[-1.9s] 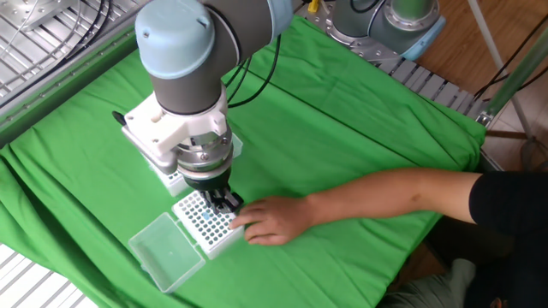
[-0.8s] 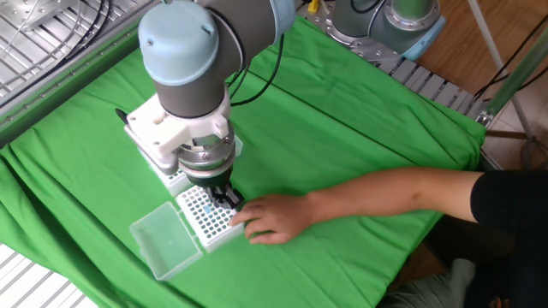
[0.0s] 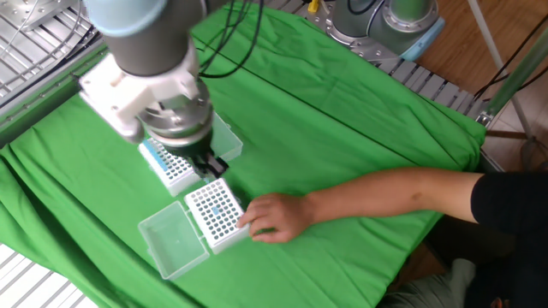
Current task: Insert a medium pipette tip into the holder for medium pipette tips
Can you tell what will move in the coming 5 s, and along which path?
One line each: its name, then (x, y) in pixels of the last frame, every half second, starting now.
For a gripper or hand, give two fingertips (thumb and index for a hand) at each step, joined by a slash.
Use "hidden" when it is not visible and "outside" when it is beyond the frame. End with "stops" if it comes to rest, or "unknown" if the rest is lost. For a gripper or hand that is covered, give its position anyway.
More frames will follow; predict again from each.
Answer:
blue pipette tip: (205, 179) (181, 170) (166, 166) (162, 166) (163, 167) (166, 171) (170, 174) (171, 173) hidden hidden hidden
human hand: (247, 212)/(237, 226) (243, 197)/(234, 193) (239, 175)/(230, 162) (237, 160)/(227, 149) (237, 162)/(227, 151) (238, 161)/(229, 151) (242, 173)/(232, 165) (248, 203)/(239, 201) (246, 211)/(240, 227) stops
gripper: (206, 172)/(206, 171) (180, 164)/(180, 164) (164, 161)/(164, 161) (160, 160)/(160, 160) (161, 162)/(161, 162) (170, 170)/(156, 162) (175, 170)/(160, 162) (195, 187)/(181, 178) (217, 214)/(203, 203) (222, 217)/(210, 207) (225, 215)/(214, 205)

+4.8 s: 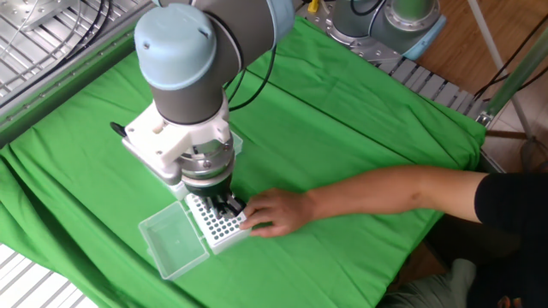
blue pipette tip: (216, 210) (216, 210) (216, 210) (217, 205) (214, 198) (199, 188) (183, 182) (174, 177) stops
human hand: (246, 211)/(240, 227) (246, 212)/(240, 227) (247, 213)/(241, 228) (245, 211)/(240, 224) (244, 206)/(238, 216) stops
gripper: (223, 216)/(212, 206) (225, 215)/(214, 206) (222, 212)/(218, 209) (222, 205)/(220, 203) (218, 191)/(217, 190) (207, 181)/(206, 181) (187, 176)/(186, 176) (171, 170)/(171, 169) (168, 167)/(168, 167) (170, 167)/(170, 166) (174, 164)/(173, 164)

